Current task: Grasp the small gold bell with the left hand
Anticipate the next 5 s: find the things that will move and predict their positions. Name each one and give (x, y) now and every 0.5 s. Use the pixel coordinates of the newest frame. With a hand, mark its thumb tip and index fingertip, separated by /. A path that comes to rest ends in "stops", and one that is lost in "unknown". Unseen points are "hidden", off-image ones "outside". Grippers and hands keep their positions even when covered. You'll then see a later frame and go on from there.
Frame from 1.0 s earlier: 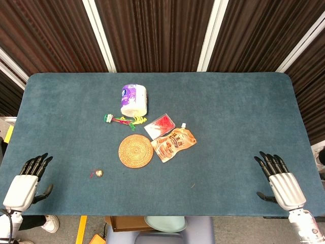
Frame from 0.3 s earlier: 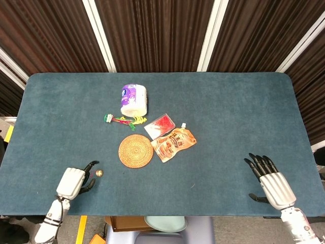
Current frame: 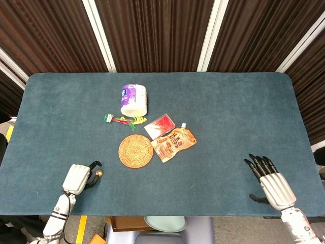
small gold bell: (99, 173) (100, 173) (100, 173) (100, 173) (101, 173) (99, 169) (94, 164) (95, 169) (96, 171) stops
left robot hand: (98, 175)/(101, 165) (97, 173)/(98, 169) (98, 173)/(99, 171) (98, 173)/(98, 171) (98, 173)/(97, 171) (95, 169)/(94, 167) (91, 166)/(90, 163) (93, 169)/(92, 167) (94, 172)/(95, 163) (76, 177)/(77, 155) (49, 183)/(46, 156)

